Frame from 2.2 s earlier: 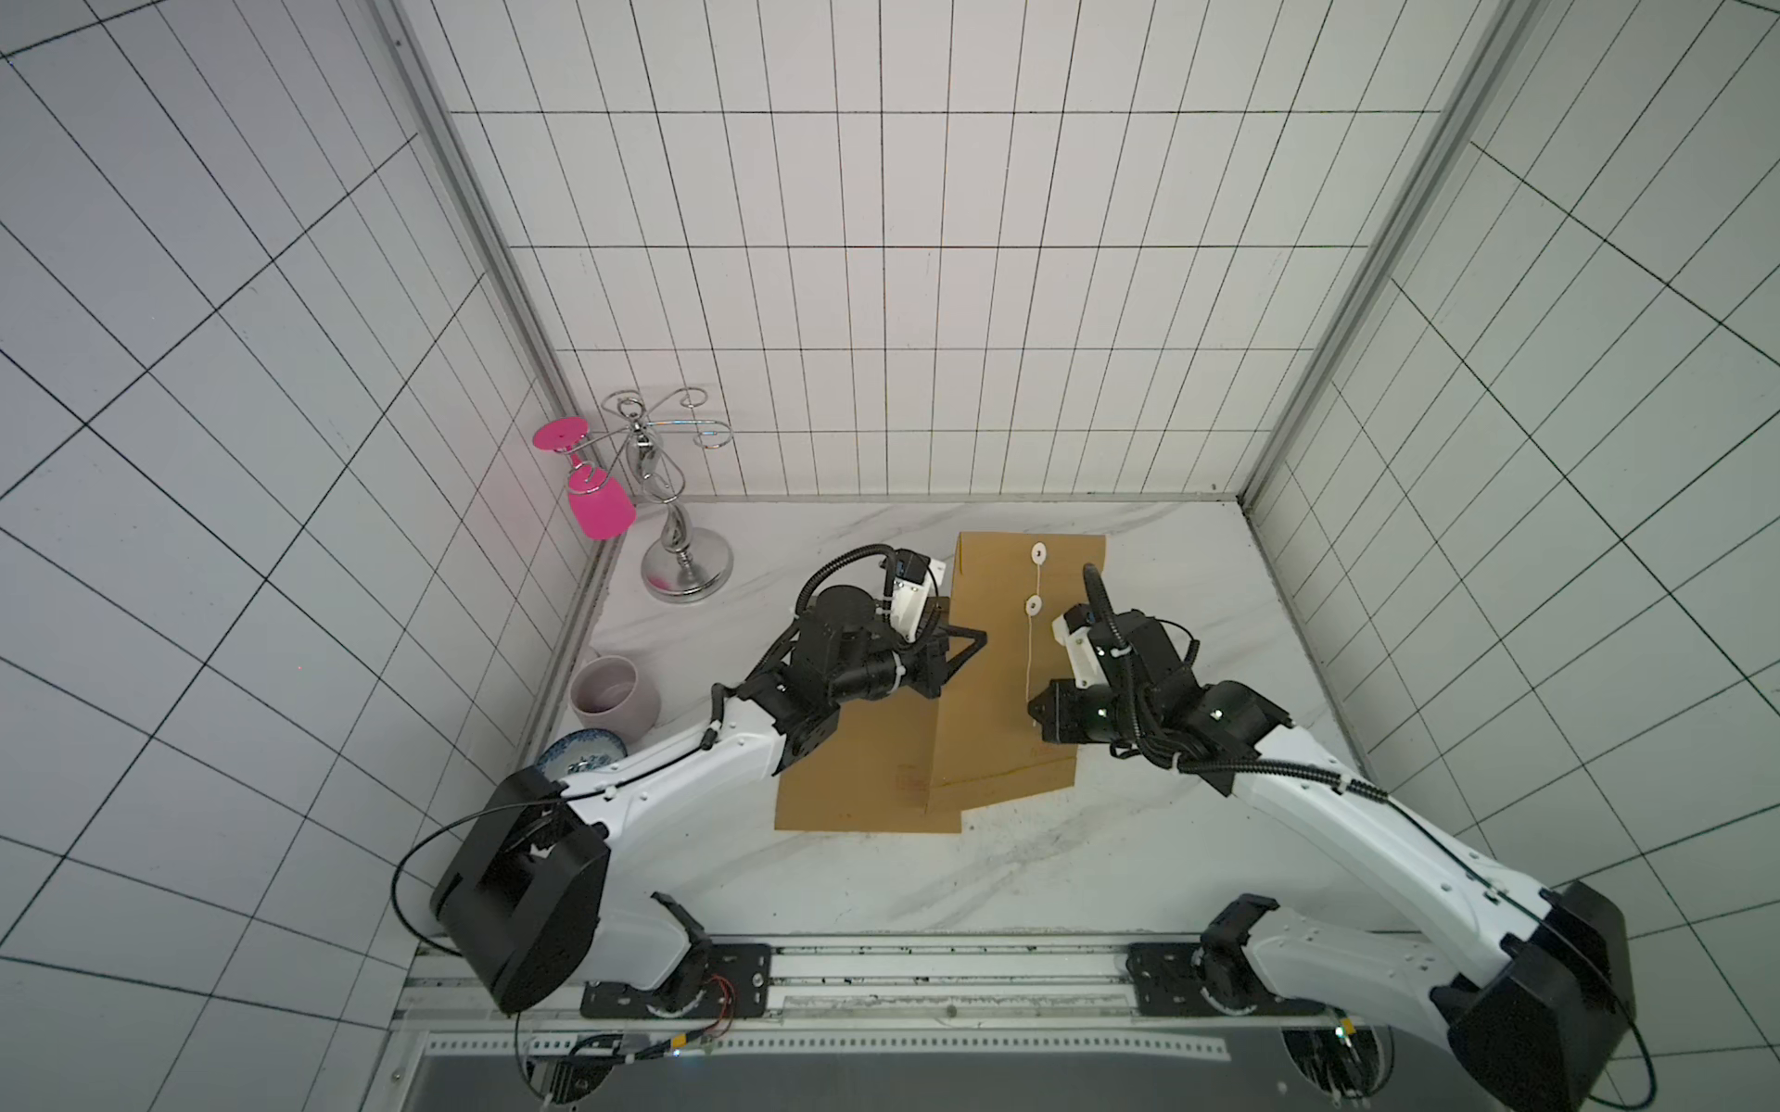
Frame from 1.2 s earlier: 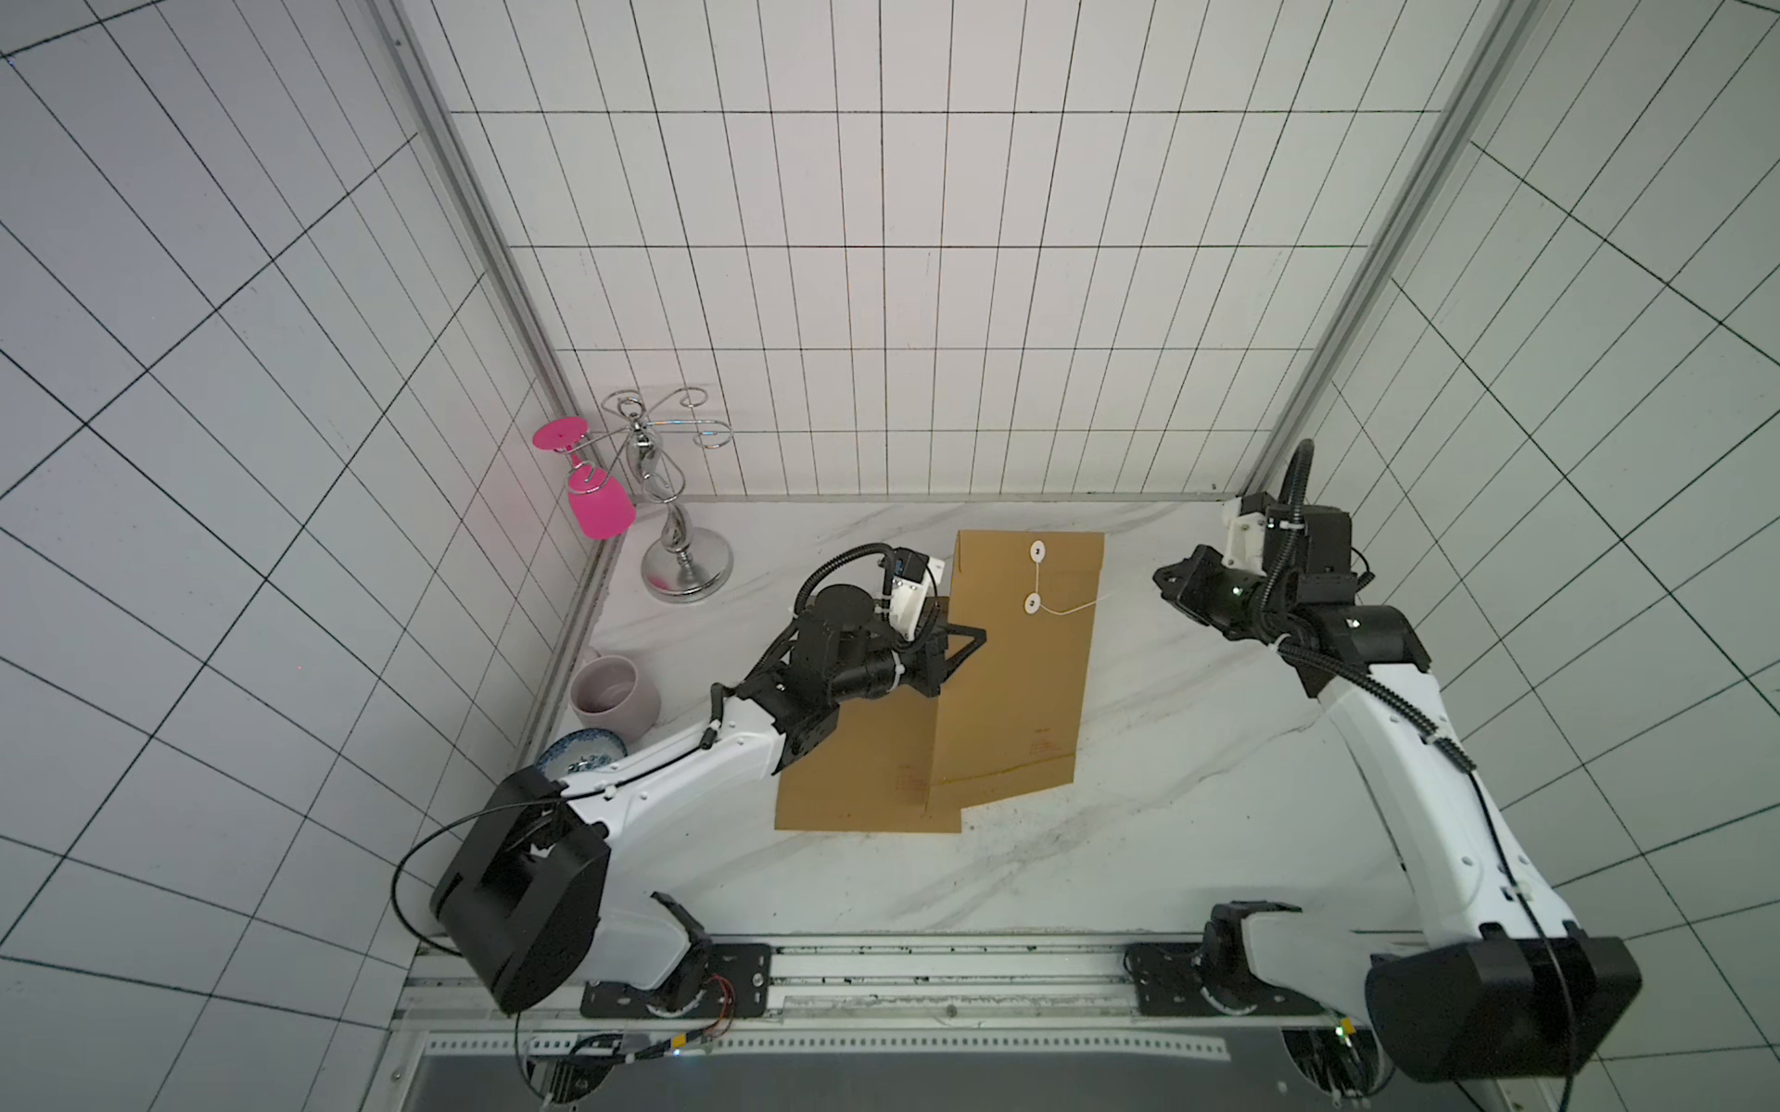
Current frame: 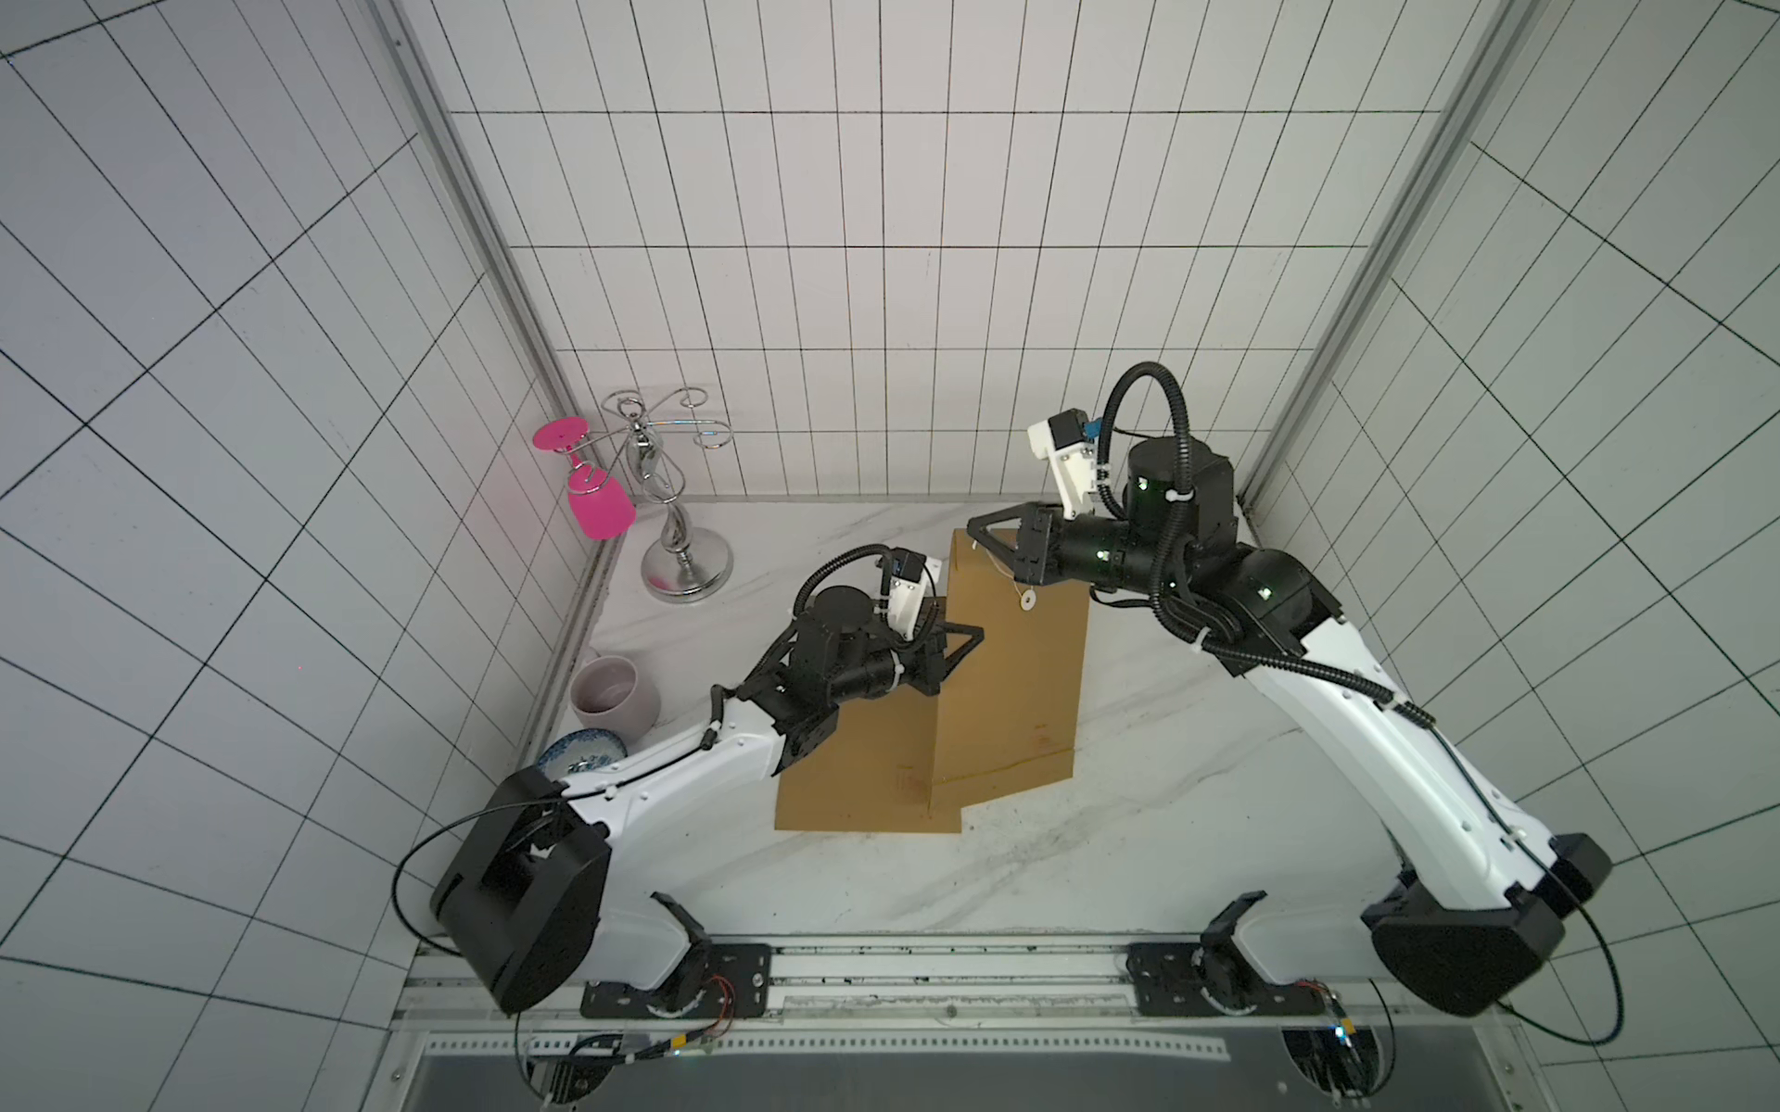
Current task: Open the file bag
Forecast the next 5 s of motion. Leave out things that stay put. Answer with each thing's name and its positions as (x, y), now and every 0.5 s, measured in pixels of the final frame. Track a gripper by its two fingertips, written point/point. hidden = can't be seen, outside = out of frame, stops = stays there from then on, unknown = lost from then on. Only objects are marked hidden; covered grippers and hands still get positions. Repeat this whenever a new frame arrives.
brown paper file bag: (1010, 667) (1010, 667) (1005, 666) (1001, 664) (1003, 666) (1017, 681) (1030, 697) (1034, 699) (1043, 699) (1059, 726) (1061, 737)
robot's left gripper: (980, 634)/(981, 634) (974, 634)/(976, 634) (970, 632)/(971, 632) (967, 632)/(969, 632) (967, 632)/(969, 632) (977, 643)/(978, 644) (987, 660)/(989, 660) (990, 661)/(991, 662) (997, 652)/(999, 652) (1002, 678)/(1007, 678) (969, 682)/(1008, 682)
robot's right gripper: (968, 527)/(969, 527) (978, 673)/(978, 673) (1007, 733)/(1008, 734) (1042, 775)/(1043, 775) (1133, 626)/(1134, 626) (1149, 426)/(1150, 427) (1080, 417)/(1080, 418) (1053, 477)/(1090, 506) (1130, 502)/(1183, 524) (1086, 685)/(1127, 698) (1064, 697)/(1099, 709)

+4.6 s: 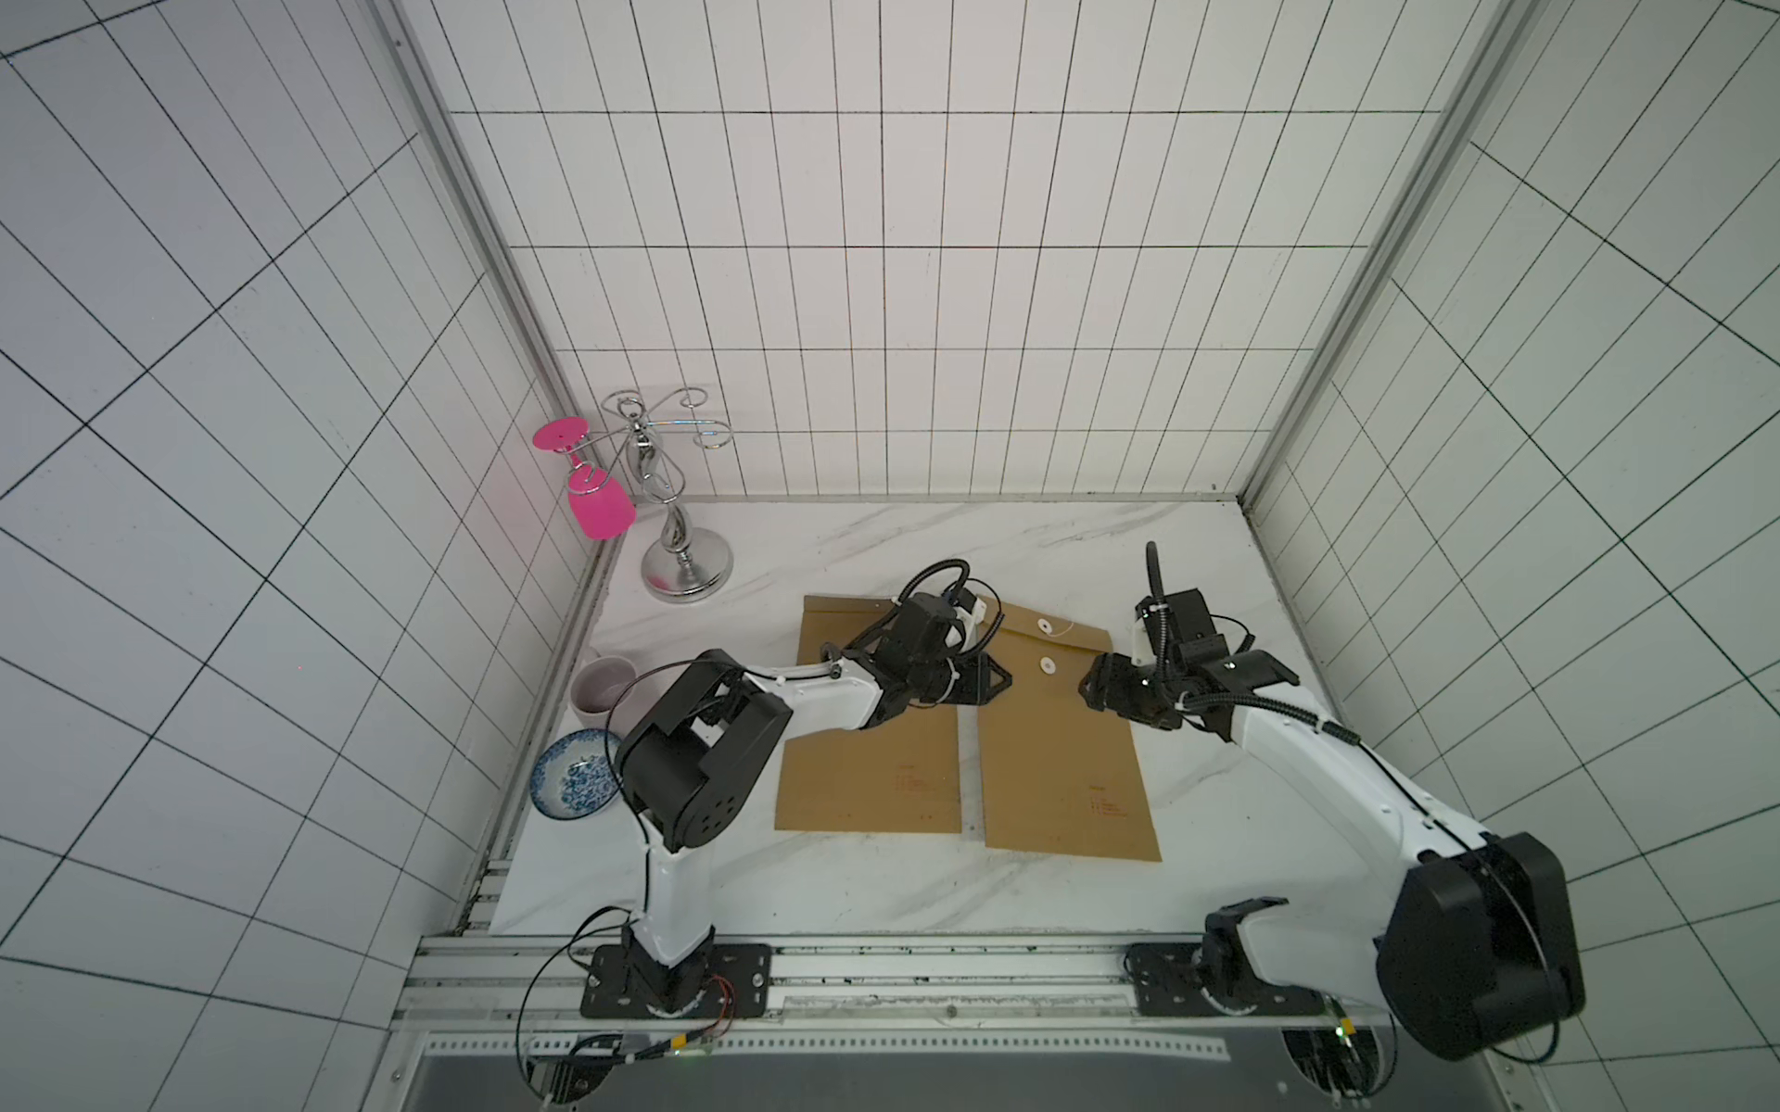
robot's left gripper: (999, 681)/(1010, 682) (963, 676)/(1005, 677) (1014, 720)/(1015, 720) (997, 753)/(999, 753) (995, 748)/(996, 748) (989, 741)/(993, 742) (1021, 601)/(1023, 601) (999, 616)/(1001, 616) (989, 610)/(990, 610) stops
robot's right gripper: (1080, 688)/(1120, 701) (1063, 694)/(1097, 706) (1058, 693)/(1079, 698) (1052, 659)/(1067, 662) (1045, 620)/(1060, 623) (1045, 600)/(1059, 603) (1053, 611)/(1068, 615) (1057, 612)/(1071, 617) (1030, 592)/(1048, 600) (1065, 596)/(1081, 605) (1086, 603)/(1099, 611)

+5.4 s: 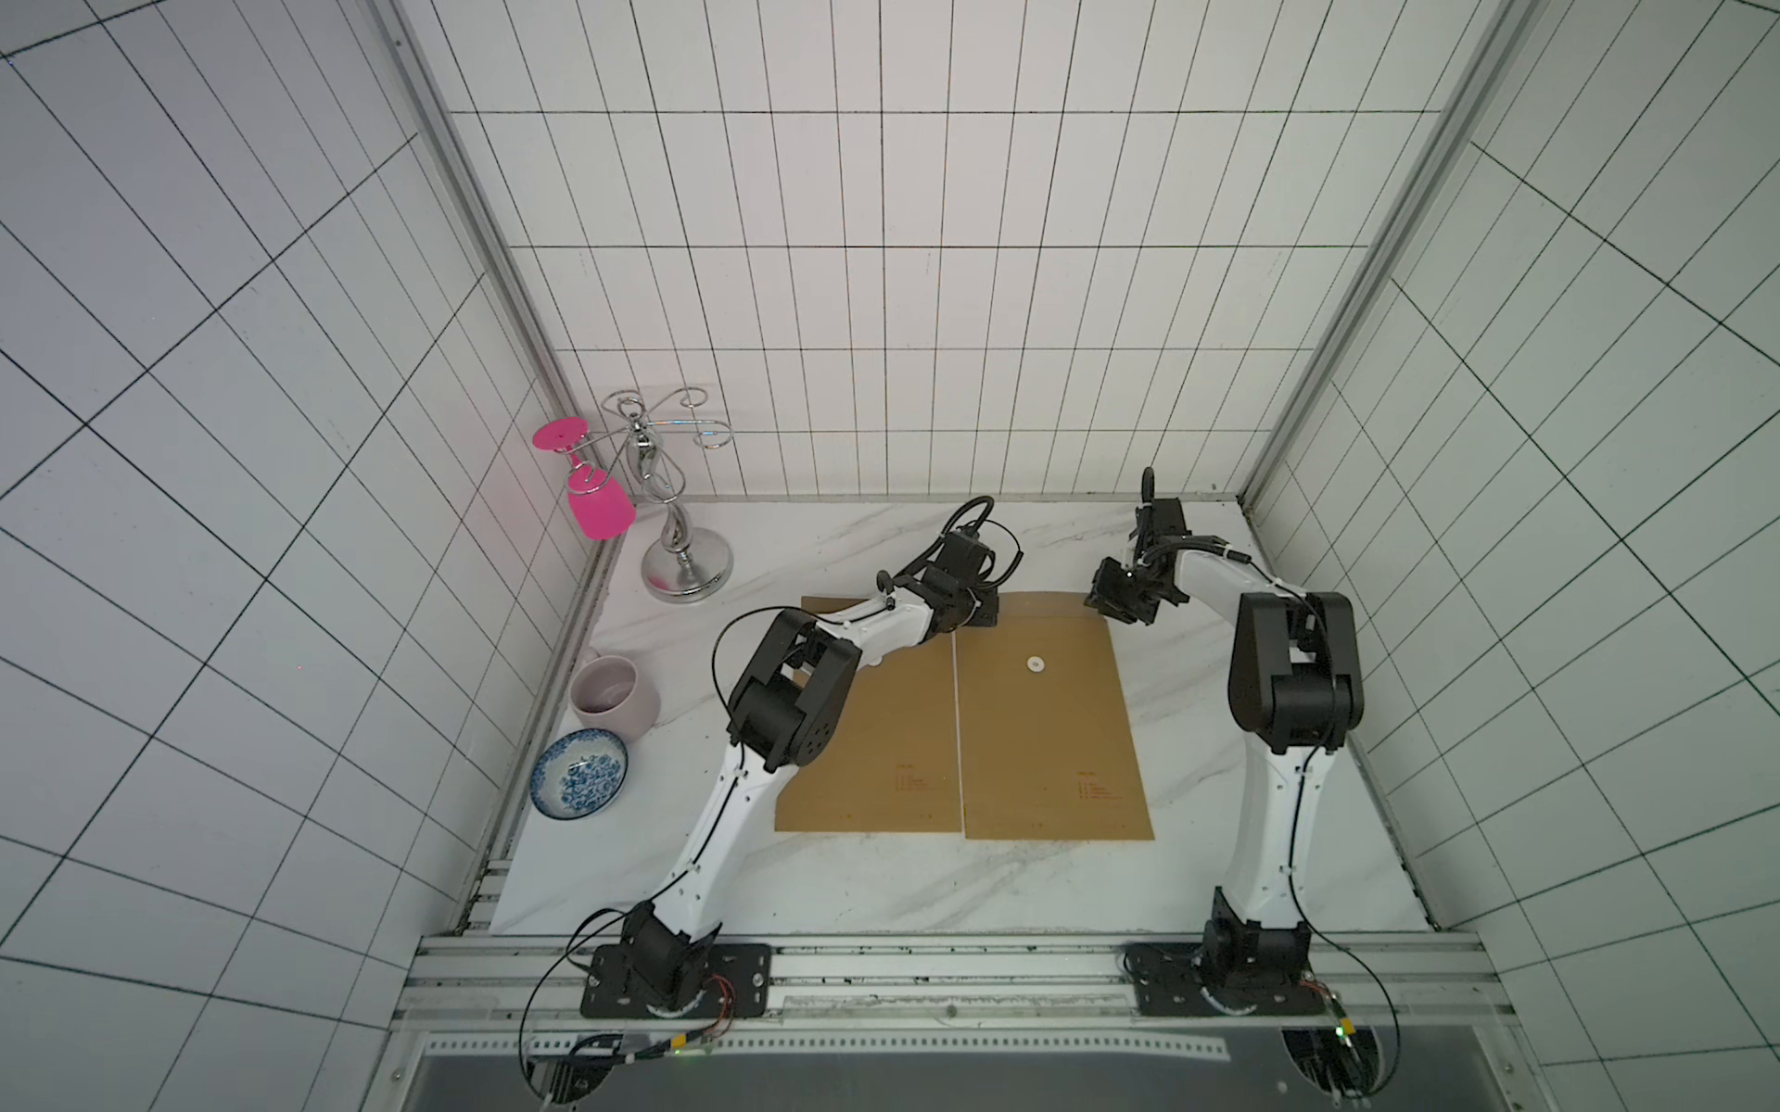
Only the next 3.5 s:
robot's left gripper: (986, 604)/(989, 605) (983, 603)/(995, 603) (998, 527)/(1018, 526) (783, 497)/(831, 492) (648, 670)/(715, 645) (674, 642)/(741, 629) stops
robot's right gripper: (1089, 602)/(1102, 609) (1083, 595)/(1102, 606) (1098, 546)/(1122, 559) (1151, 604)/(1205, 619) (1212, 665)/(1281, 693) (1153, 644)/(1219, 657) stops

